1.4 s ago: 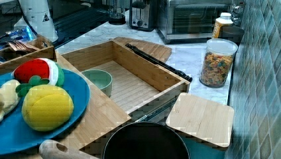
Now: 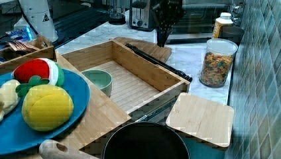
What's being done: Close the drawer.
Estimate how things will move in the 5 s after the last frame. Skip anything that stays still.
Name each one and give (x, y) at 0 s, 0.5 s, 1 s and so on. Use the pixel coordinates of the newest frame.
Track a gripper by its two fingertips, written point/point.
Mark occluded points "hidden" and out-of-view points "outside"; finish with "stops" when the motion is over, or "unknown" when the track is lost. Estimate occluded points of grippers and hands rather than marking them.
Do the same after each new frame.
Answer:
wooden drawer with black handle: (124, 79) (124, 79) (124, 79) (124, 79) (123, 80) (121, 81) (112, 85) (102, 89) (92, 94) (83, 98) (75, 102)
black robot gripper: (160, 46)/(162, 47) (166, 47)/(168, 48) (171, 49)/(174, 50) (171, 57)/(174, 58) (166, 62)/(169, 63) (155, 62)/(158, 64) (144, 66)/(147, 68) (133, 71)/(137, 72) (123, 76)/(127, 77) (115, 80)/(118, 82) (106, 85)/(110, 86)

